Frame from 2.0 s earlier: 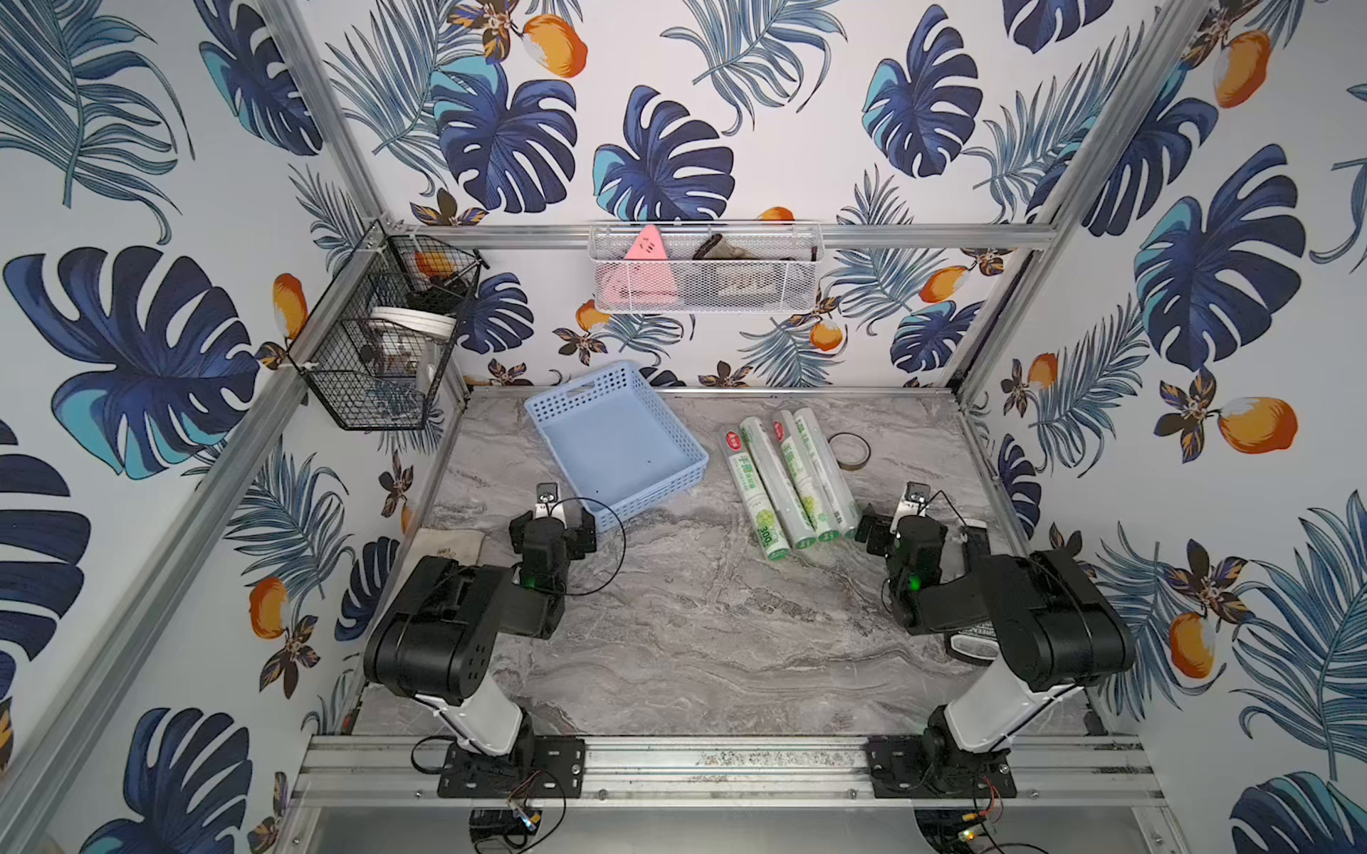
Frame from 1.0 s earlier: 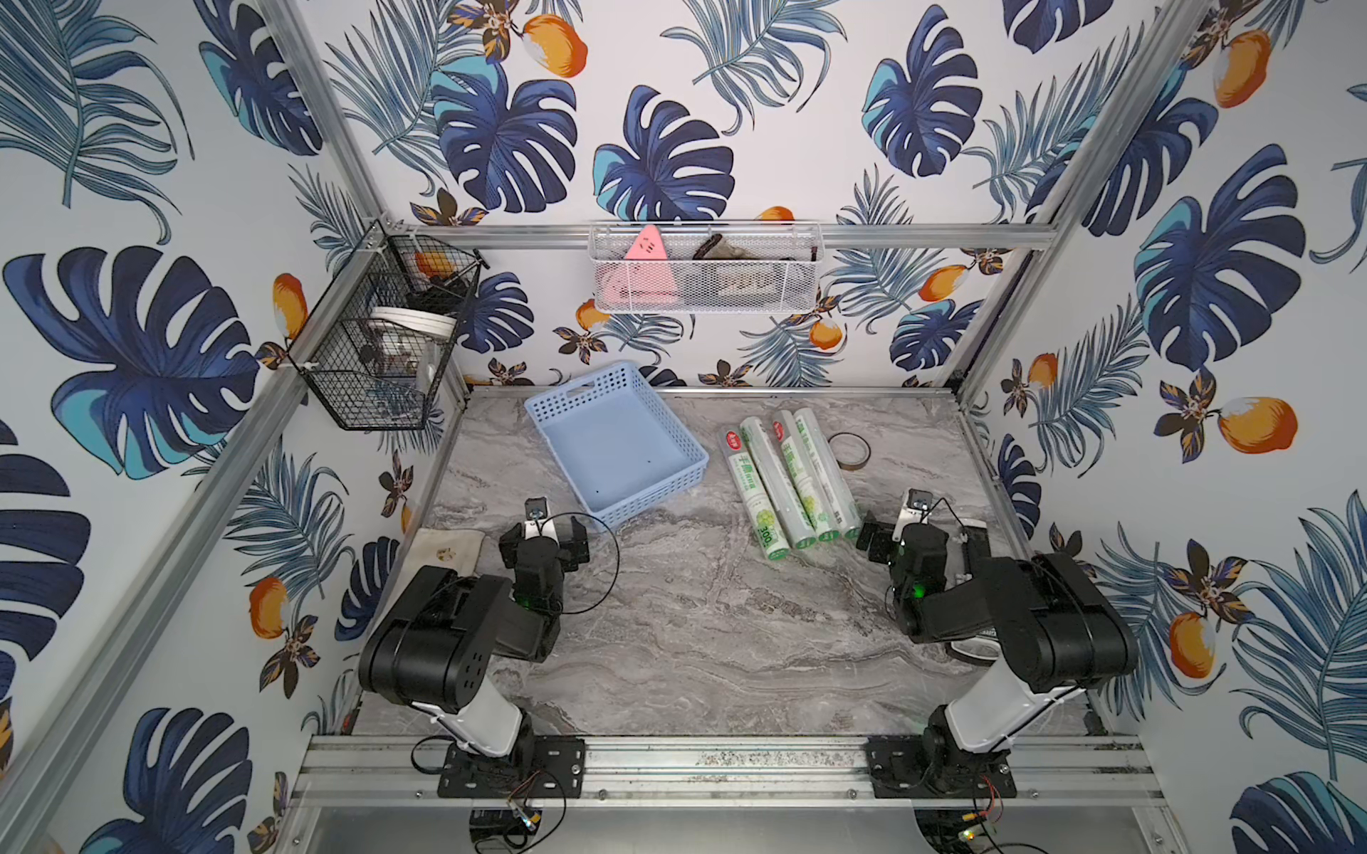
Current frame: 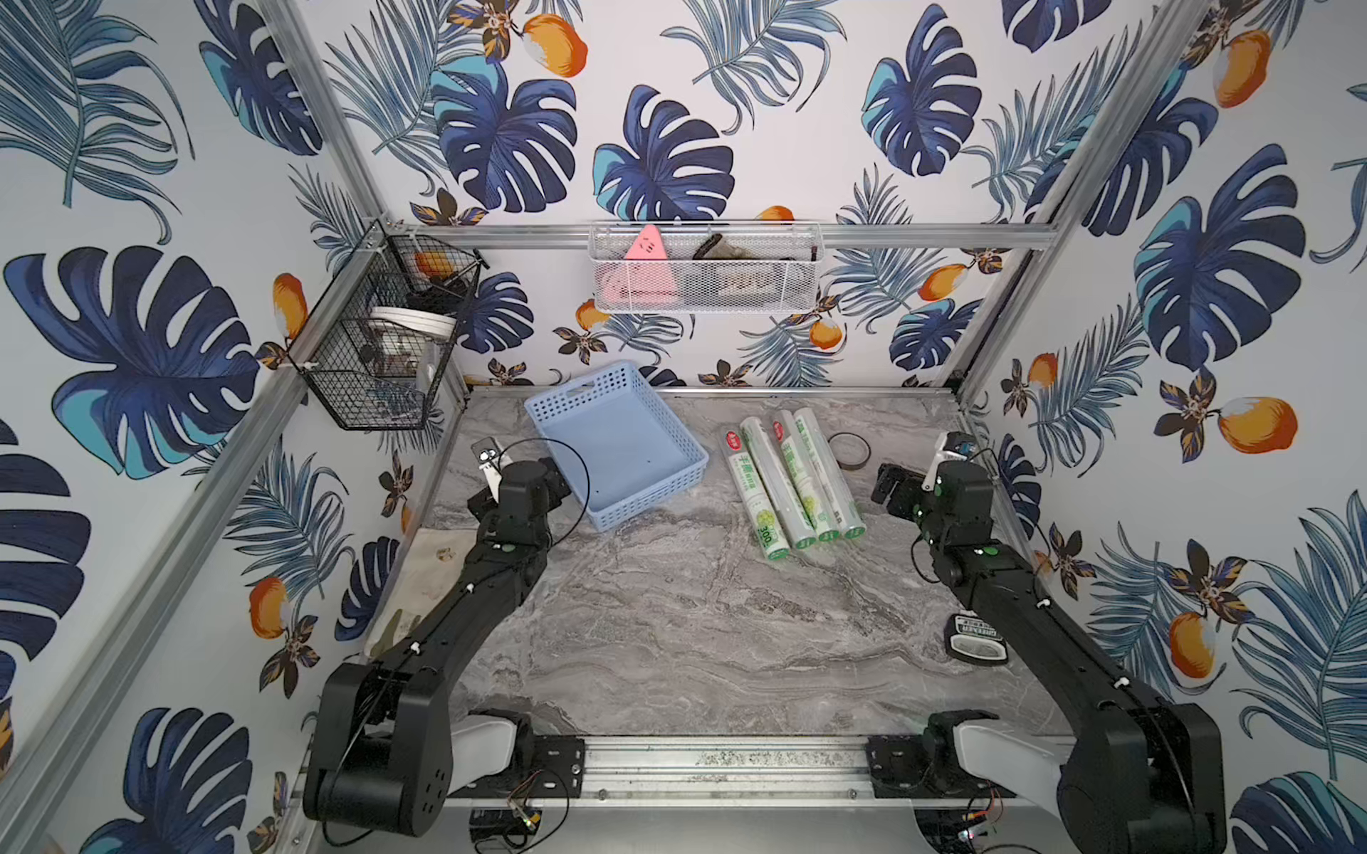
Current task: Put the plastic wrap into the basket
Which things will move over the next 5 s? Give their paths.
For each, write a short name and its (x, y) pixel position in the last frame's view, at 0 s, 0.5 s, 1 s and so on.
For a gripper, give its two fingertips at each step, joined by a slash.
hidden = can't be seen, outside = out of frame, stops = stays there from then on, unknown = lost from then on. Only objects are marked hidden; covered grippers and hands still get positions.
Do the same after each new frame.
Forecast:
light blue plastic basket: (615, 442) (615, 442) (616, 446) (617, 465) (652, 519) (675, 547) stops
robot's left gripper: (491, 489)/(542, 462) (546, 487)/(582, 468) (561, 497)/(581, 487) (571, 519)/(575, 517) (587, 577)/(593, 575) (602, 608)/(608, 607) (590, 595)/(618, 593) (577, 546)/(617, 533) (596, 539)/(634, 525) (591, 535)/(633, 522) (582, 537)/(628, 522)
robot's right gripper: (882, 469)/(935, 486) (855, 481)/(901, 497) (847, 488)/(889, 507) (842, 492)/(882, 513) (818, 492)/(853, 514) (757, 520)/(790, 530) (735, 541)/(768, 547) (715, 556)/(748, 562) (705, 571)/(738, 576) (752, 516)/(785, 517) (748, 500)/(772, 497)

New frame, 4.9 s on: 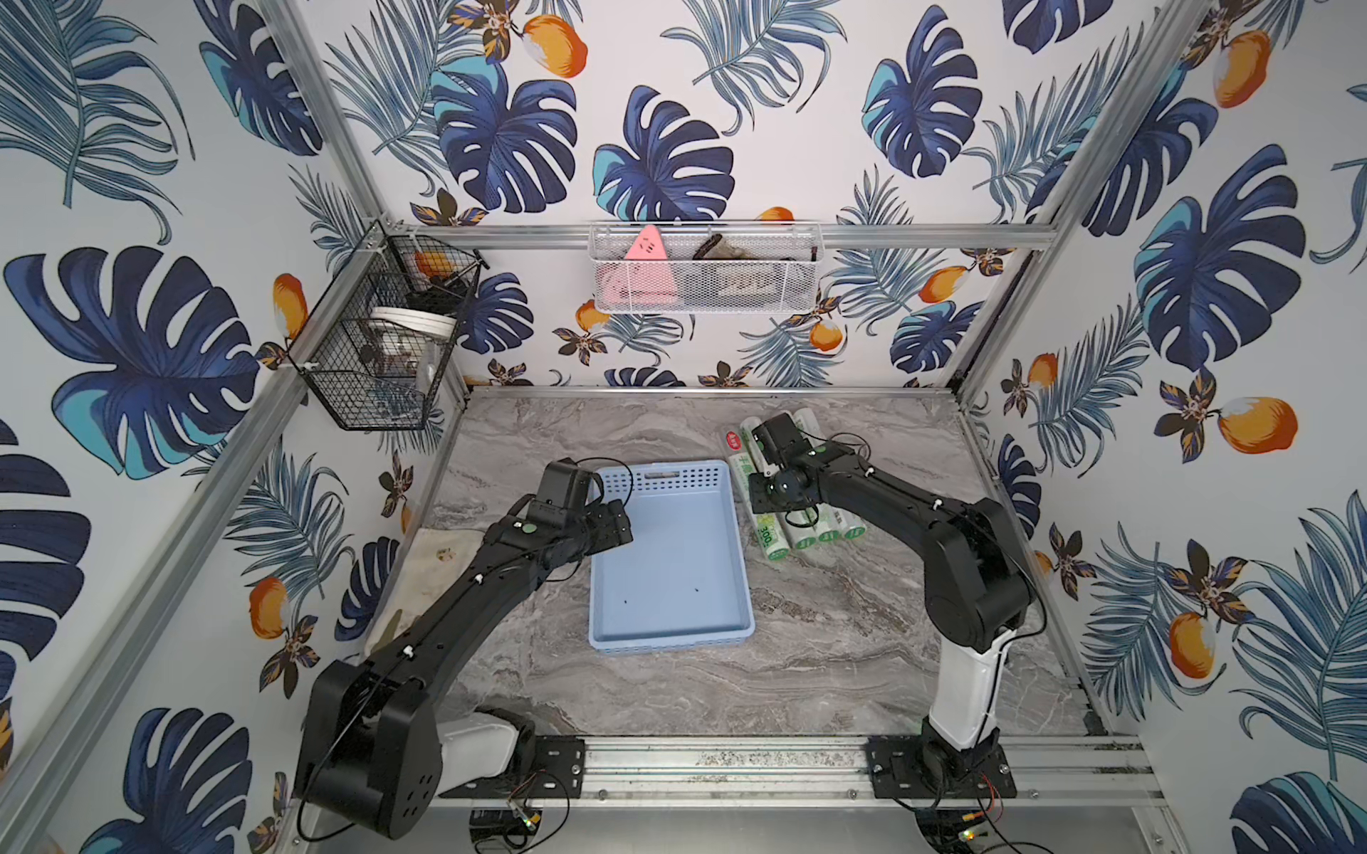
plastic wrap roll with green and red label: (754, 493) (754, 493) (753, 493) (749, 495) (748, 495) (746, 489) (736, 499) (704, 521) (659, 547) (637, 557) (631, 558)
robot's left gripper: (584, 537)/(629, 522) (574, 534)/(622, 518) (575, 537)/(623, 521) (575, 538)/(623, 523) (576, 541)/(624, 525) (576, 541)/(624, 526) (573, 547)/(621, 530) (567, 546)/(617, 525) (550, 551)/(601, 528) stops
robot's right gripper: (753, 501)/(776, 499) (742, 496)/(767, 492) (738, 497)/(764, 492) (733, 503)/(759, 497) (731, 505)/(757, 500) (736, 491)/(760, 486) (739, 487)/(764, 488) (677, 523)/(701, 527) (635, 554)/(660, 557) (615, 566)/(640, 568) (608, 559)/(634, 562)

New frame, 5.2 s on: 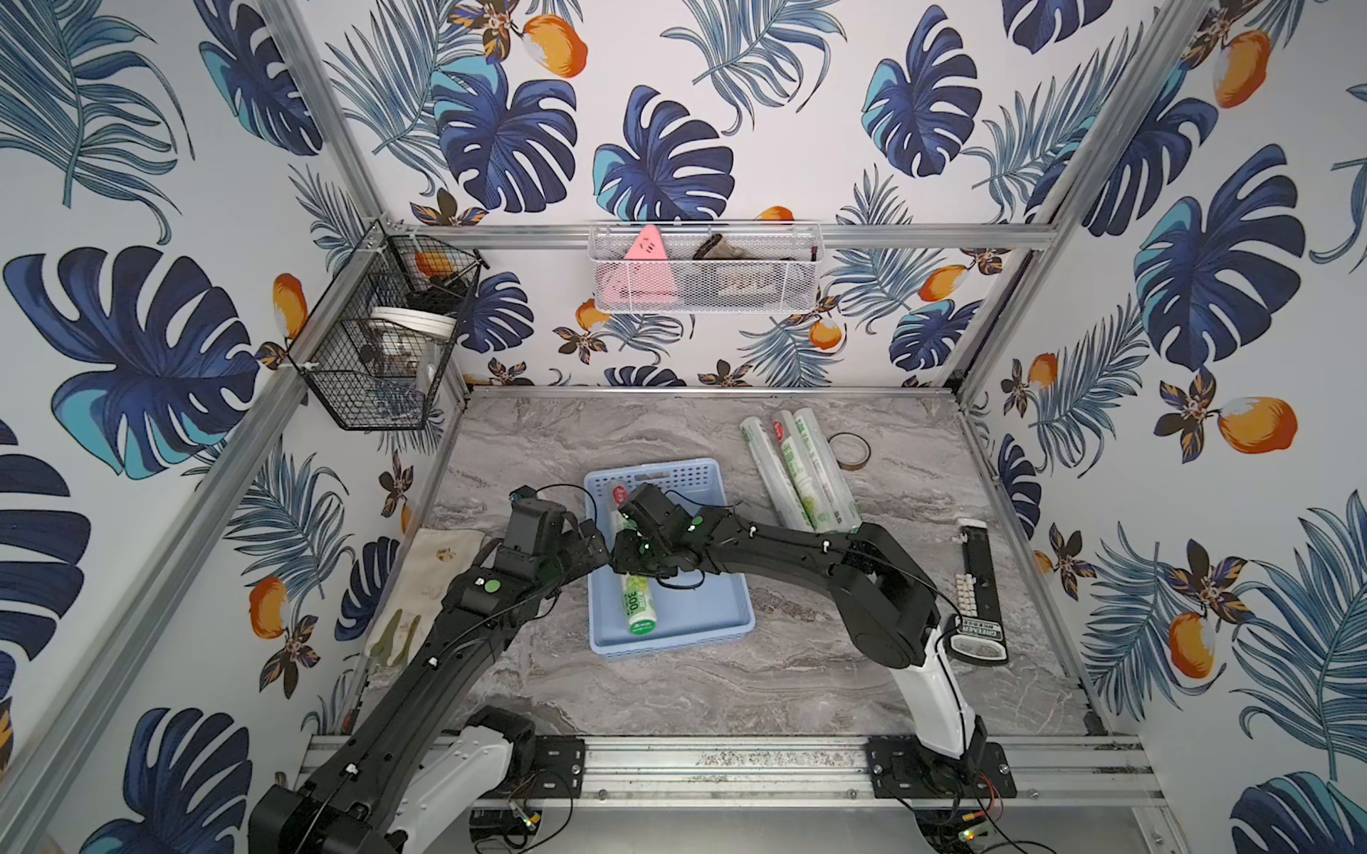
robot's left gripper: (553, 561)/(603, 537) (552, 565)/(603, 540) (553, 565)/(600, 542) (552, 565)/(600, 541) (553, 570)/(603, 547) (562, 542)/(613, 518) (637, 519)/(689, 508) (716, 505)/(769, 504) stops
robot's right gripper: (610, 560)/(635, 563) (606, 559)/(631, 563) (604, 565)/(628, 570) (596, 565)/(622, 571) (599, 565)/(623, 571) (635, 531)/(666, 540) (755, 474)/(806, 484) (776, 474)/(820, 481) (769, 482)/(803, 487) (765, 483)/(794, 486) (759, 490)/(789, 490)

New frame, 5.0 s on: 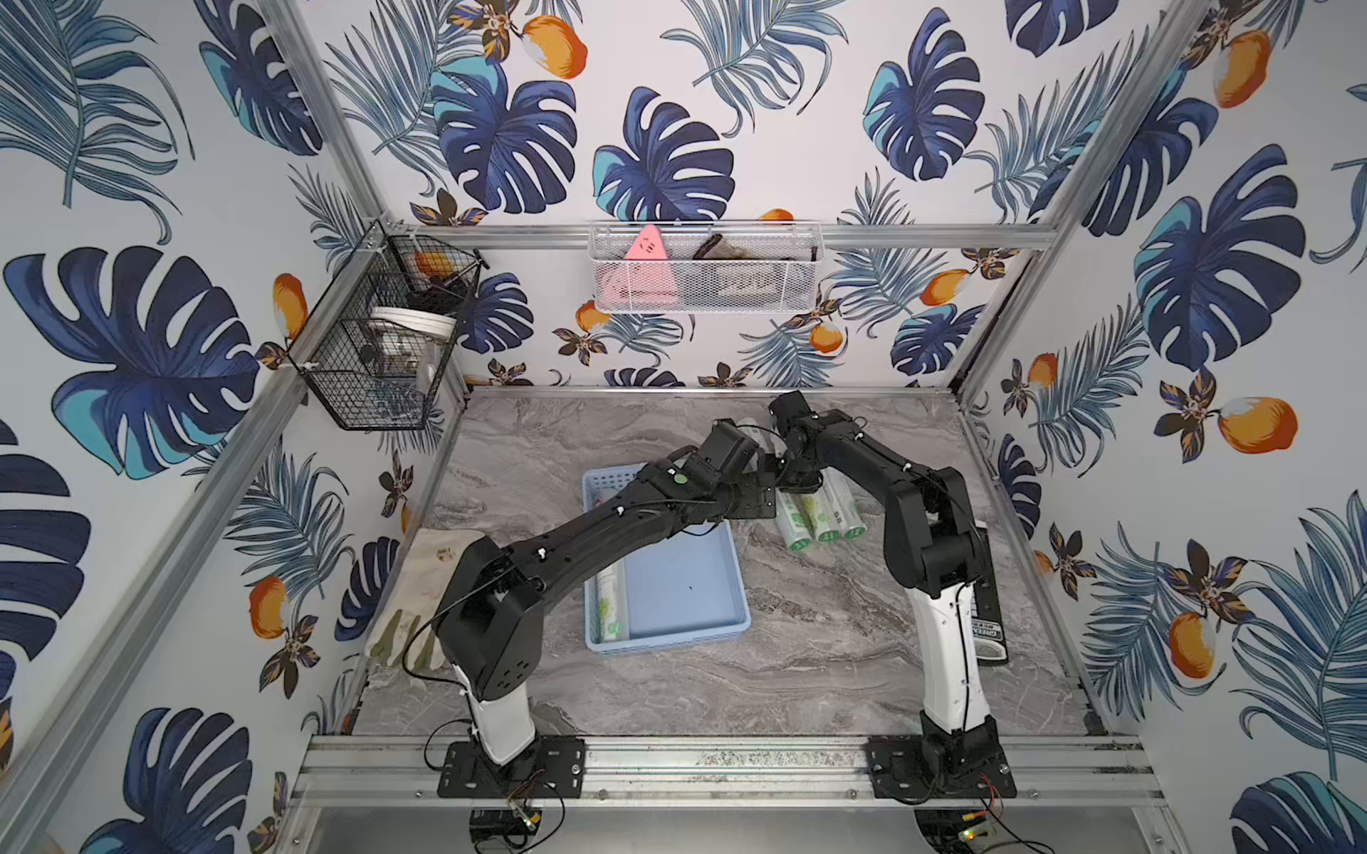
white plastic wrap roll with green end: (777, 485) (775, 485) (774, 486) (780, 482) (742, 500) (691, 529) (661, 547) (657, 556) (651, 557) stops
robot's left gripper: (720, 498)/(773, 496) (713, 499)/(767, 498) (706, 503)/(761, 502) (683, 506)/(738, 503) (649, 509)/(706, 503) (576, 531)/(628, 509) (570, 540)/(621, 517) stops
robot's right gripper: (760, 490)/(789, 490) (755, 493)/(783, 491) (757, 490)/(780, 488) (765, 479)/(790, 481) (721, 501)/(745, 506) (664, 536)/(689, 540) (641, 551)/(666, 555) (636, 561)/(661, 564) stops

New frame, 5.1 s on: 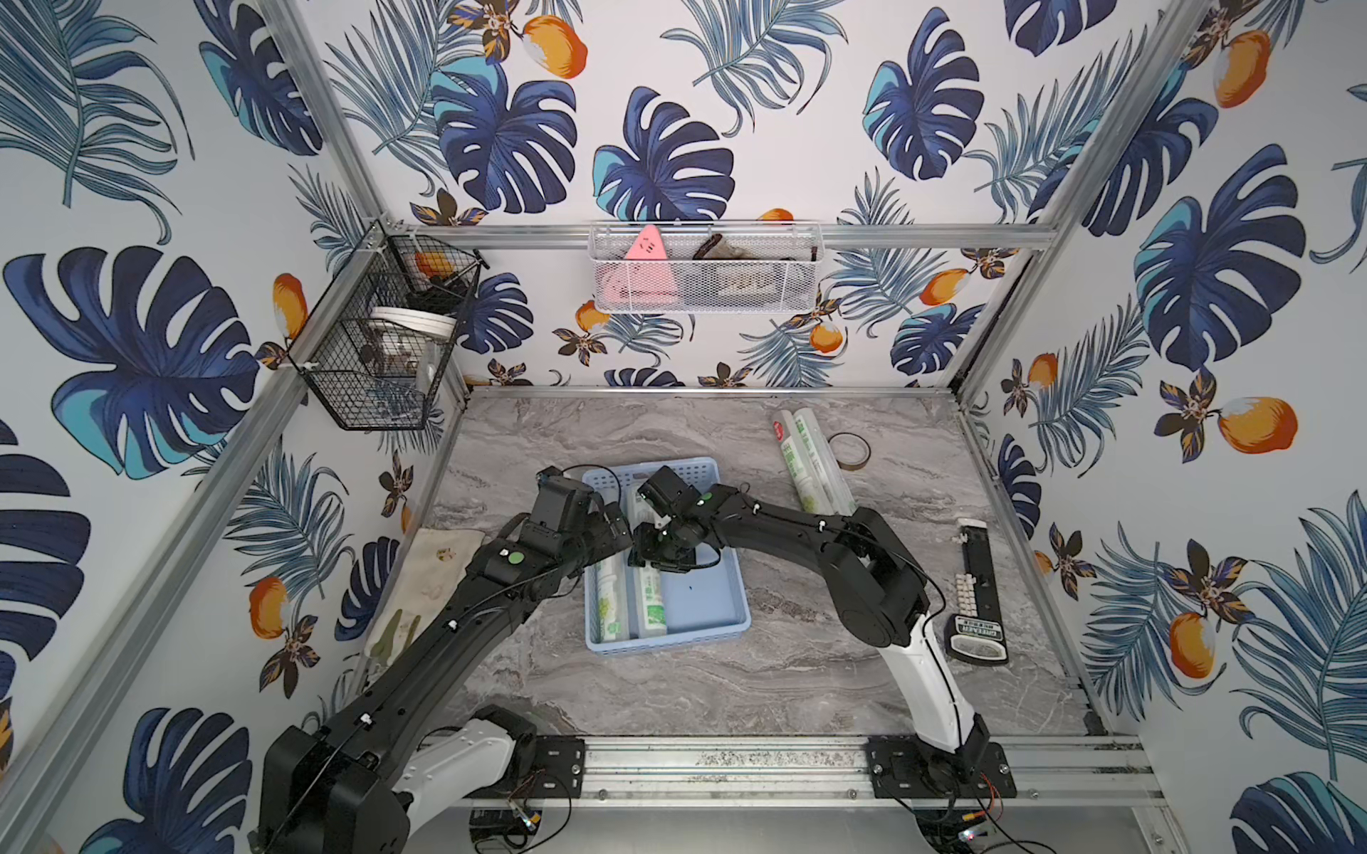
robot's left gripper: (577, 544)/(627, 521) (577, 544)/(627, 521) (601, 531)/(649, 510) (712, 520)/(764, 517) (754, 509)/(807, 510) (746, 502)/(800, 503) (740, 499)/(794, 499) (737, 498)/(791, 498) (736, 498)/(790, 497) (731, 500)/(785, 500) (707, 496)/(763, 494)
robot's right gripper: (628, 563)/(655, 567) (626, 556)/(654, 561) (702, 498)/(730, 507) (796, 473)/(824, 485) (802, 463)/(829, 474) (795, 462)/(822, 470) (785, 465)/(812, 469) (773, 479)/(801, 479) (771, 485)/(797, 484) (772, 481)/(796, 479) (770, 474)/(795, 475)

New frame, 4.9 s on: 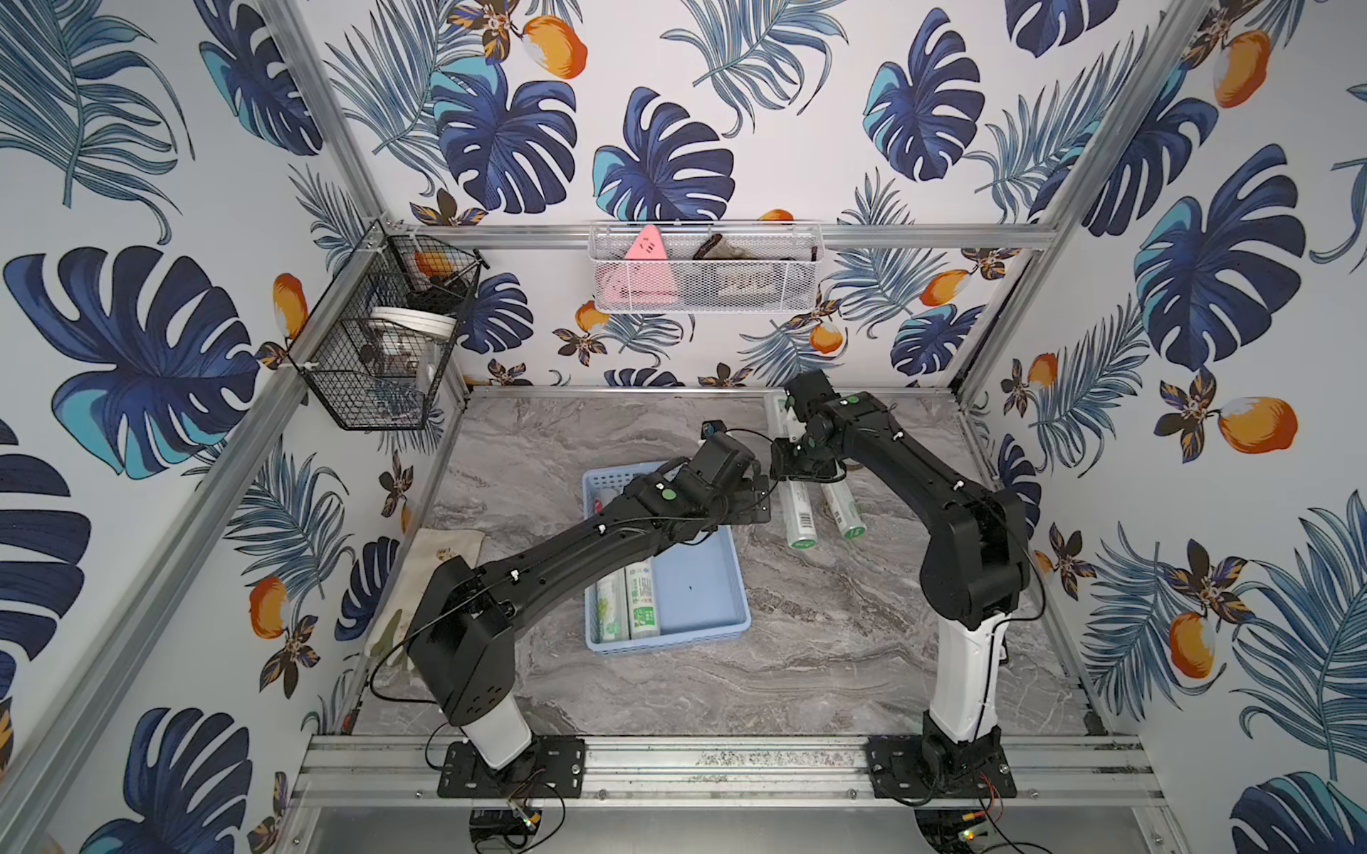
green and white plastic wrap roll: (790, 472) (751, 488) (712, 503) (695, 516) (690, 525) (688, 532) (679, 546) (676, 553) (672, 555) (668, 557) (662, 559)
robot's left gripper: (710, 497)/(766, 495) (683, 501)/(739, 497) (638, 513)/(695, 504) (620, 518)/(677, 506) (613, 521)/(670, 507) (608, 524)/(664, 508) (592, 528)/(649, 510) stops
robot's right gripper: (771, 475)/(797, 476) (728, 493)/(754, 494) (690, 509)/(716, 510) (674, 524)/(700, 525) (669, 530)/(695, 530) (667, 538)/(693, 539) (658, 549)/(682, 551) (655, 562)/(680, 565) stops

